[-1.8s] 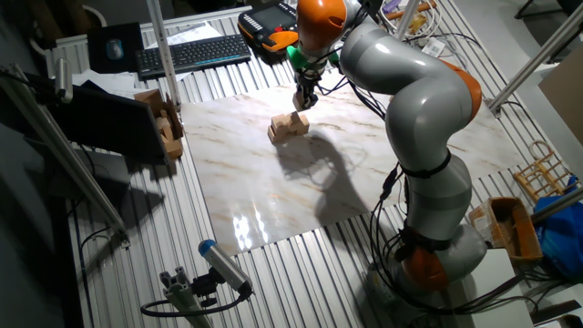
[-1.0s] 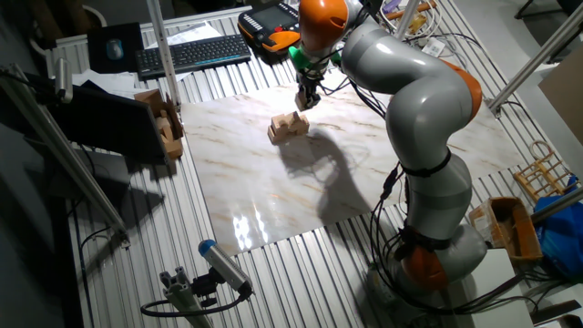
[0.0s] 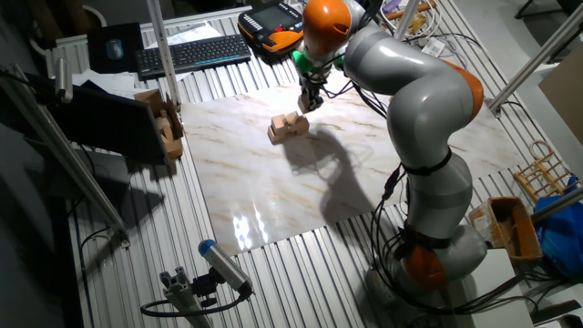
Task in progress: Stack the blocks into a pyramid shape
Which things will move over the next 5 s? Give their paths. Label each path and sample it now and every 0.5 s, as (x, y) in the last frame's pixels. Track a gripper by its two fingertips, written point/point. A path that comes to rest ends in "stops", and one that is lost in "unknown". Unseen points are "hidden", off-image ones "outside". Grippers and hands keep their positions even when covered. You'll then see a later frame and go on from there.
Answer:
wooden cube block: (308, 103) (313, 104) (318, 106) (318, 112) stops
gripper: (304, 98)/(310, 109) (307, 98)/(313, 109) (315, 100)/(320, 111) (315, 107)/(320, 117) (315, 109)/(320, 119) (314, 110)/(319, 120) (313, 109)/(318, 121) (312, 103)/(321, 120) (310, 96)/(321, 114) (304, 95)/(314, 113) (299, 101)/(305, 115)

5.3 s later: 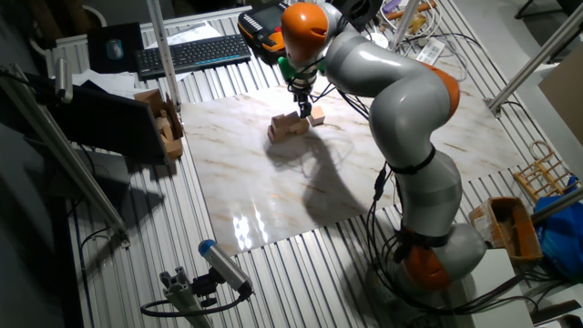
gripper: (296, 102)/(302, 117) (291, 106)/(297, 120) (289, 106)/(296, 123) (289, 107)/(296, 126) (289, 111)/(295, 126) (289, 111)/(295, 126) (289, 111)/(295, 127) (289, 113)/(295, 128) stops

